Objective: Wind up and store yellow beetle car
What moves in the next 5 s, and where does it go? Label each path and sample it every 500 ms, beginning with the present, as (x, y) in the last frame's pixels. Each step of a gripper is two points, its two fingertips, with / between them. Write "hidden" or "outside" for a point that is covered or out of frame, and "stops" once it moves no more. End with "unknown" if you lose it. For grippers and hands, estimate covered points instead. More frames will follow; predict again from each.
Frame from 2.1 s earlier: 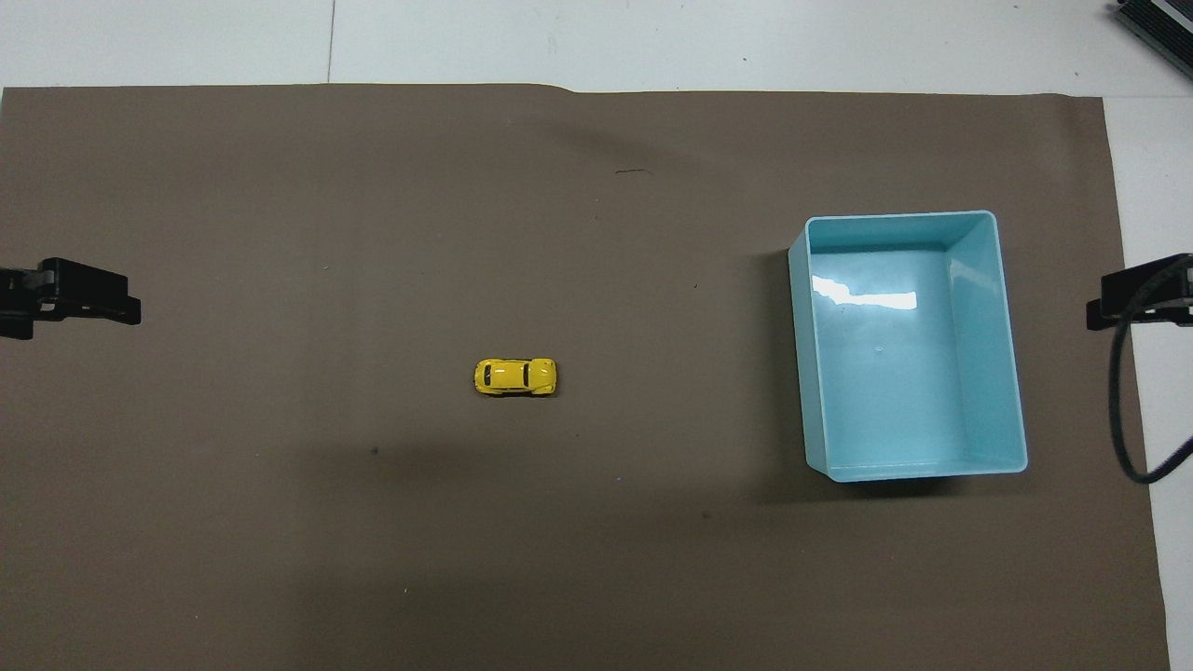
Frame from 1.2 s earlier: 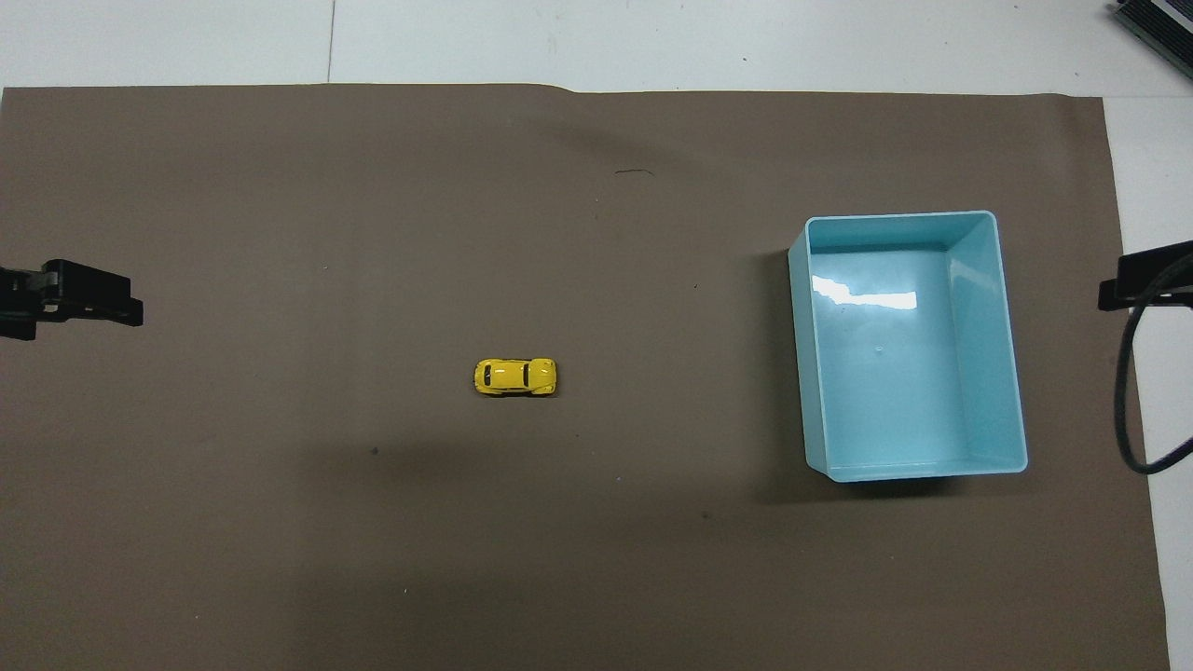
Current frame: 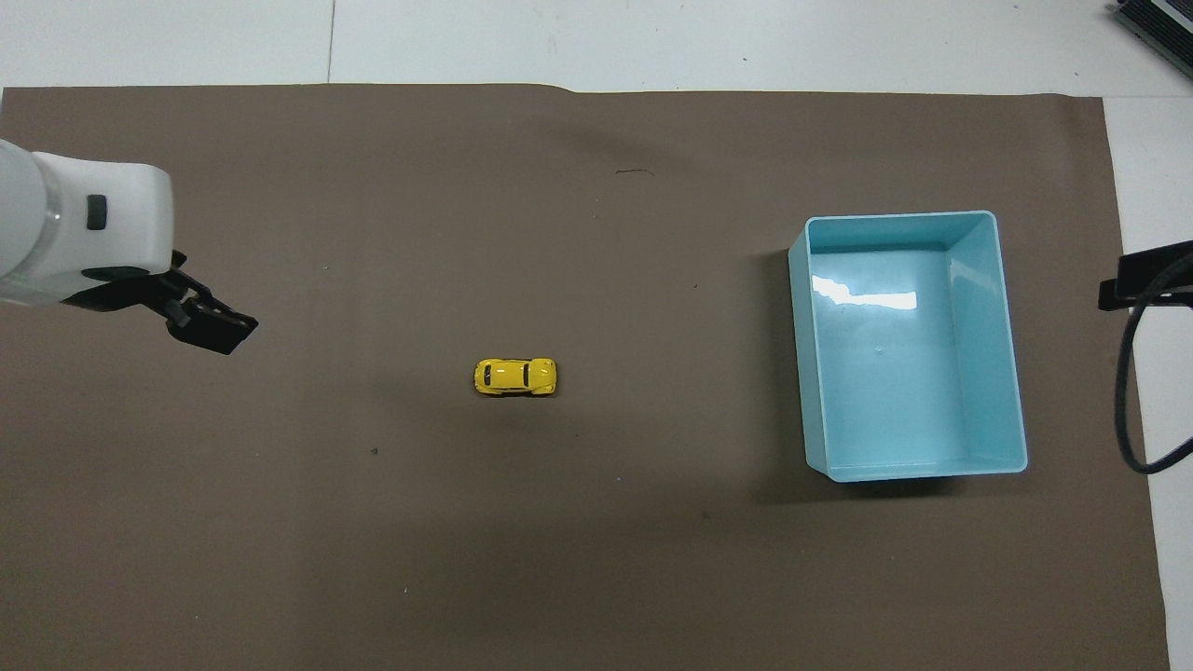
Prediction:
yellow toy beetle car: (516, 376) (516, 376) (516, 376) (516, 376) (516, 376) (516, 376) (515, 376) (508, 376) (479, 374) (452, 372) (427, 370)
robot's left gripper: (303, 324)/(249, 254) (408, 339)/(381, 268) (487, 375)/(470, 309) (504, 399)/(492, 334) (511, 412)/(501, 348) (518, 399)/(510, 359) (515, 389)/(509, 362) (498, 388)/(494, 360) (475, 386)/(472, 358) (445, 381)/(443, 354) (408, 375)/(406, 347)

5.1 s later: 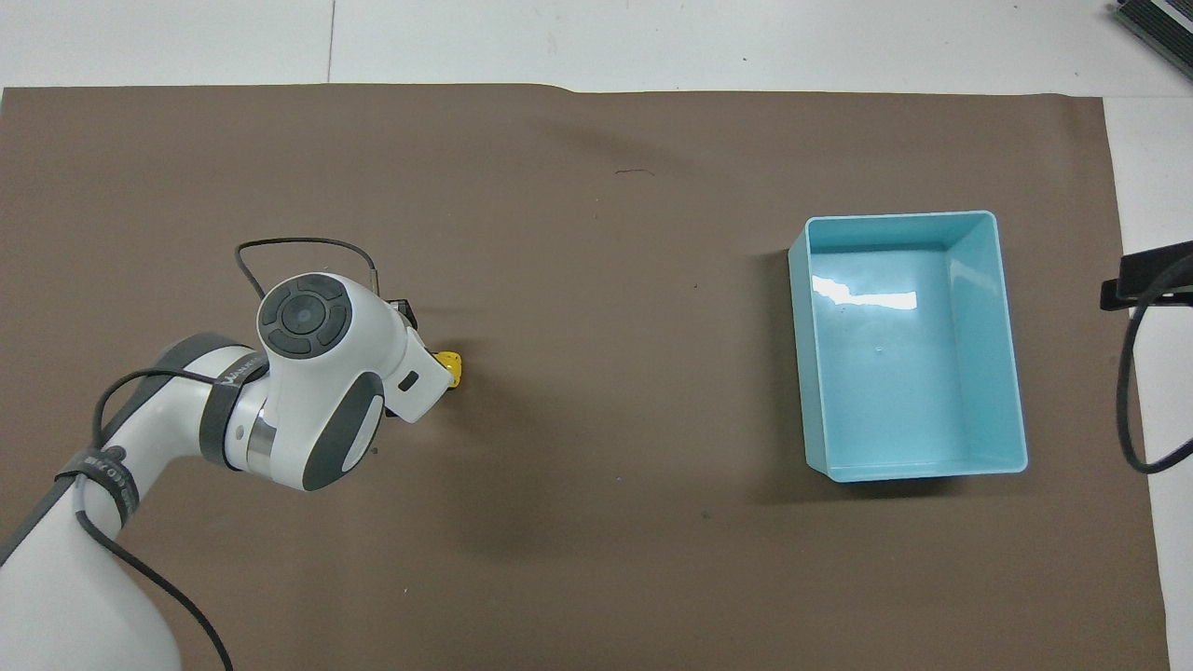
yellow toy beetle car: (421, 369) (385, 363) (431, 364) (579, 370) (719, 374) (759, 375) stops
robot's left gripper: (400, 373)/(399, 345) (365, 367)/(364, 339) (359, 376)/(350, 308) (328, 346)/(273, 296) (224, 300)/(134, 297) (121, 303)/(18, 311) (129, 312)/(25, 319) (121, 311)/(14, 319) stops
robot's right gripper: outside/(1113, 296) outside/(1113, 296) outside/(1113, 296) outside/(1113, 296) outside/(1113, 296) outside/(1112, 296) outside/(1098, 298) (1116, 310)/(1010, 339) (1001, 304)/(952, 400) (921, 290)/(918, 389) (810, 300)/(817, 380)

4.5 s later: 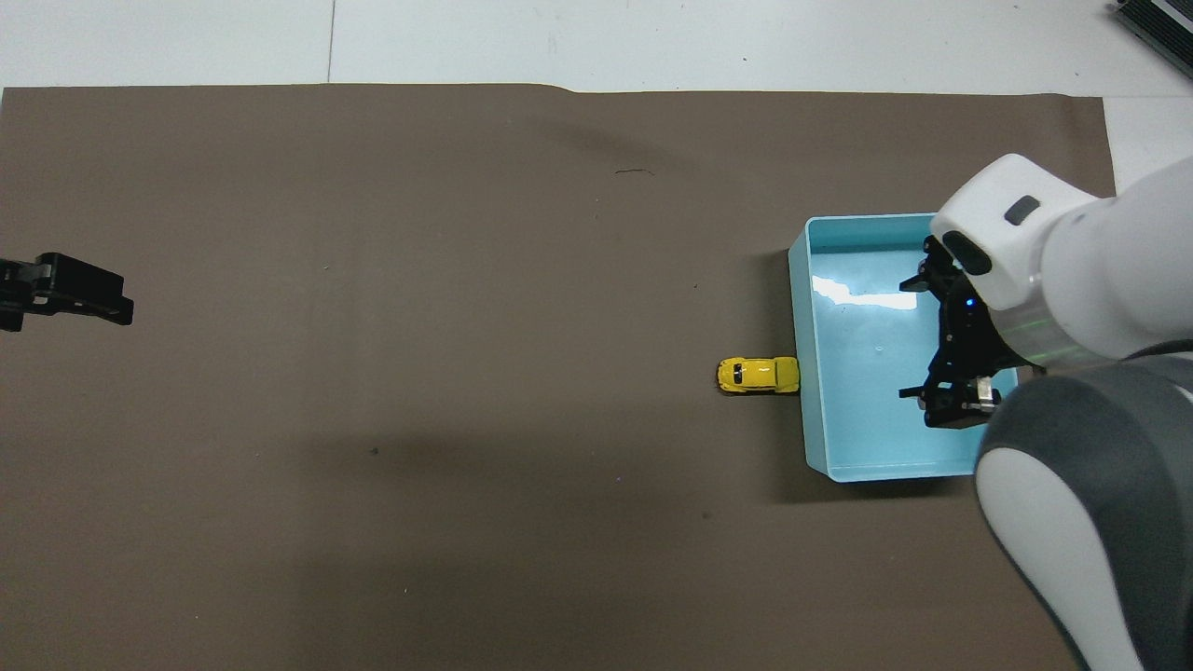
yellow toy beetle car: (759, 375) (759, 375) (759, 375) (759, 375) (759, 374) (757, 370) (746, 356) (752, 342) (837, 335) (903, 343) (893, 364)
robot's right gripper: (909, 291)/(910, 387) (805, 301)/(813, 380) (789, 317)/(795, 390) (766, 325)/(772, 392) (753, 336)/(759, 392) (754, 352)/(757, 379) (735, 335)/(737, 363) (754, 318)/(757, 349) (844, 312)/(848, 343) (911, 325)/(918, 356) (886, 348)/(892, 376)

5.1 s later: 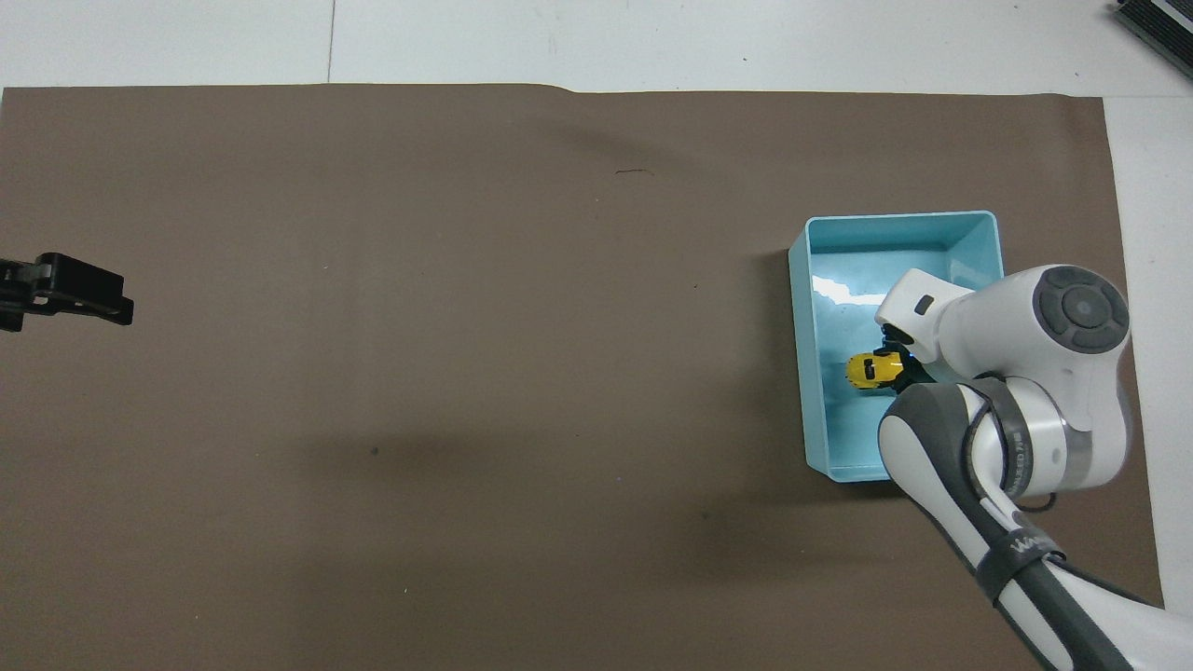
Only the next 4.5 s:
robot's right gripper: (884, 351)/(890, 379) (879, 354)/(885, 385) (879, 330)/(891, 397) (909, 285)/(905, 362) (1002, 270)/(957, 348) (1102, 270)/(1006, 294) (1123, 266)/(1021, 262) (1173, 270)/(1064, 264) (1166, 284)/(1055, 281) (1166, 289)/(1055, 286)

